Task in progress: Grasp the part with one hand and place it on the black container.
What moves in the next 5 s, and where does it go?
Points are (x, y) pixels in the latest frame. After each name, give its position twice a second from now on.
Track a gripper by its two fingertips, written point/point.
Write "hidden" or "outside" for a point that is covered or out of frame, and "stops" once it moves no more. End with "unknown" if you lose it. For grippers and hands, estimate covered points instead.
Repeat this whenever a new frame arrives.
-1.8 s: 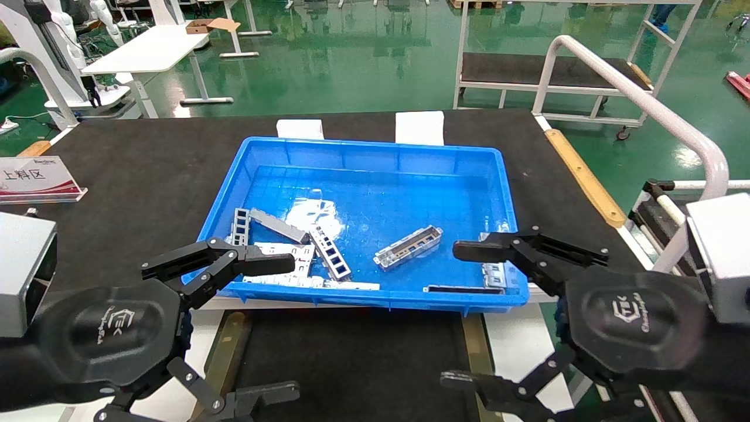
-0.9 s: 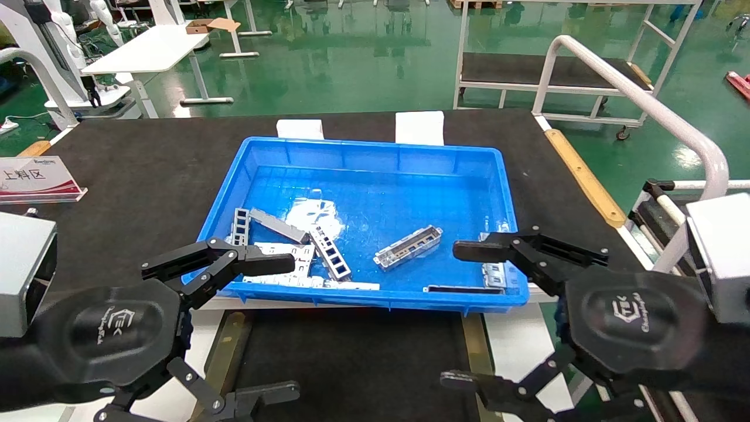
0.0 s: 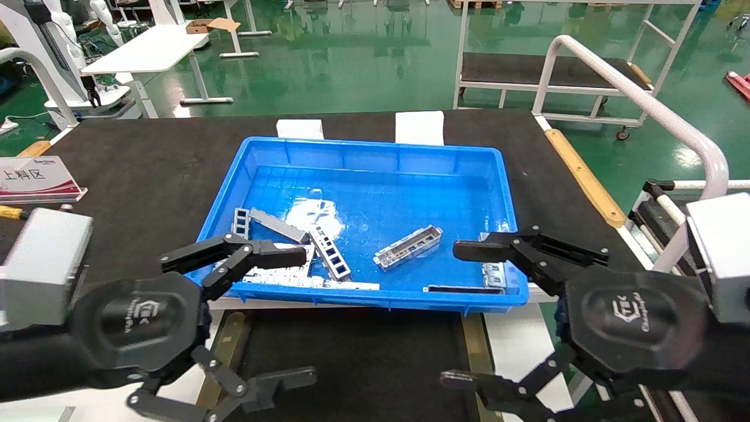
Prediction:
gray slotted metal part: (409, 246) (409, 246) (409, 246) (409, 246) (409, 246) (409, 246) (409, 246) (409, 246) (404, 241) (405, 212) (432, 175)
robot's left gripper: (303, 361)/(298, 267) (346, 327)/(334, 255) (386, 272)/(368, 220) (413, 247)/(391, 207) (411, 244)/(386, 211) (408, 257)/(382, 225) (407, 261)/(381, 231) (405, 257)/(384, 233) (400, 254)/(390, 242) (405, 223)/(398, 215) (427, 188)/(420, 179)
robot's right gripper: (491, 367)/(492, 267) (491, 367)/(492, 267) (491, 367)/(492, 267) (491, 367)/(492, 267) (491, 367)/(492, 267) (491, 367)/(492, 267) (489, 365)/(491, 268) (481, 351)/(483, 276) (472, 328)/(474, 293) (471, 314)/(471, 305) (471, 312)/(471, 307)

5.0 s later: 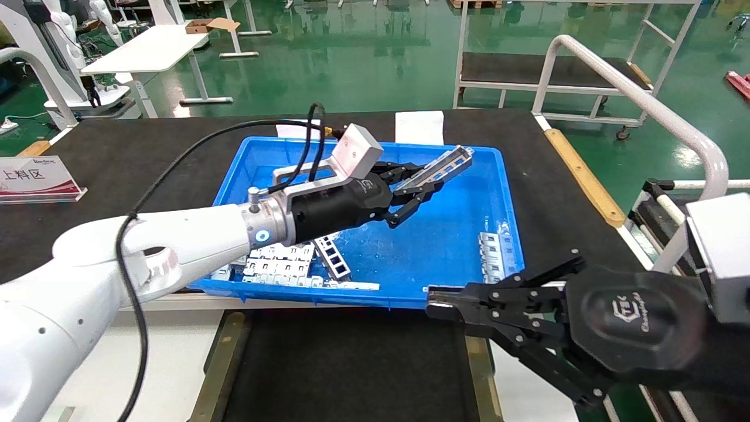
gray slotted metal part: (432, 175) (431, 222) (430, 337) (417, 417) (389, 415) (368, 389) (363, 375) (358, 364) (358, 369) stops
robot's left gripper: (427, 188)/(420, 179) (430, 227)/(424, 216) (424, 334)/(418, 319) outside outside/(378, 420) (373, 396)/(364, 393) (365, 371)/(356, 371) (363, 370)/(354, 371) (362, 376)/(353, 377) (366, 374)/(351, 375) (379, 376)/(350, 372)
robot's right gripper: (471, 312)/(471, 307) (471, 312)/(471, 307) (471, 312)/(471, 307) (471, 312)/(471, 307) (471, 312)/(471, 307) (471, 312)/(471, 307) (471, 312)/(471, 307) (471, 312)/(471, 307) (471, 312)/(471, 307) (471, 320)/(472, 299) (476, 341)/(479, 282)

